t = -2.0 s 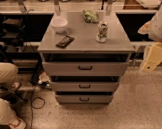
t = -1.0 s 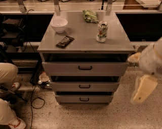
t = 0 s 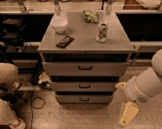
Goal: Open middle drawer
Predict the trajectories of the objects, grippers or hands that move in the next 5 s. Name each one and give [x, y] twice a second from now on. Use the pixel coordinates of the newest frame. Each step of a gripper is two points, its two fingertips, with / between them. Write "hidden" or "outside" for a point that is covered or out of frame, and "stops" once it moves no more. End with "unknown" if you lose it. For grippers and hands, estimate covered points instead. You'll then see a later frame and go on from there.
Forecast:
robot gripper: [115, 86]/[121, 126] [117, 89]/[121, 127] [120, 91]/[120, 125] [117, 92]/[118, 122] [114, 90]/[117, 120] [109, 89]/[113, 116] [105, 87]/[108, 113] [104, 86]/[107, 112] [104, 85]/[107, 110] [103, 83]/[106, 108] [100, 81]/[103, 105]

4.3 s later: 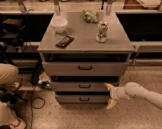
robot gripper: [104, 84]/[107, 109] [101, 82]/[104, 106] [98, 79]/[100, 103] [97, 78]/[98, 100] [98, 76]/[97, 96] [98, 78]/[97, 93] [98, 80]/[98, 89] [99, 81]/[98, 90] [99, 84]/[99, 92] [100, 84]/[99, 92] [102, 85]/[101, 92]

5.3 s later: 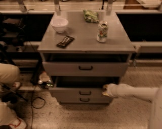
gray drawer with black handle: [85, 86] [85, 87] [85, 88] [85, 91] [85, 91] [85, 93] [85, 94] [85, 95] [85, 96] [85, 96] [85, 97]
robot gripper: [103, 86]/[103, 93] [103, 87]/[102, 94] [103, 90]/[102, 97] [103, 94]/[102, 102] [104, 95]/[102, 104] [104, 98]/[102, 107] [105, 100]/[103, 110] [106, 102]/[103, 112] [106, 102]/[103, 112] [107, 104]/[104, 114] [108, 105]/[104, 115]

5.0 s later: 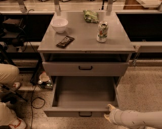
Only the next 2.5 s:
robot gripper: [108, 105]/[104, 115] [108, 105]/[103, 118] [108, 105]/[103, 120] [111, 103]/[104, 121] [118, 94]/[109, 117] [123, 88]/[113, 115]

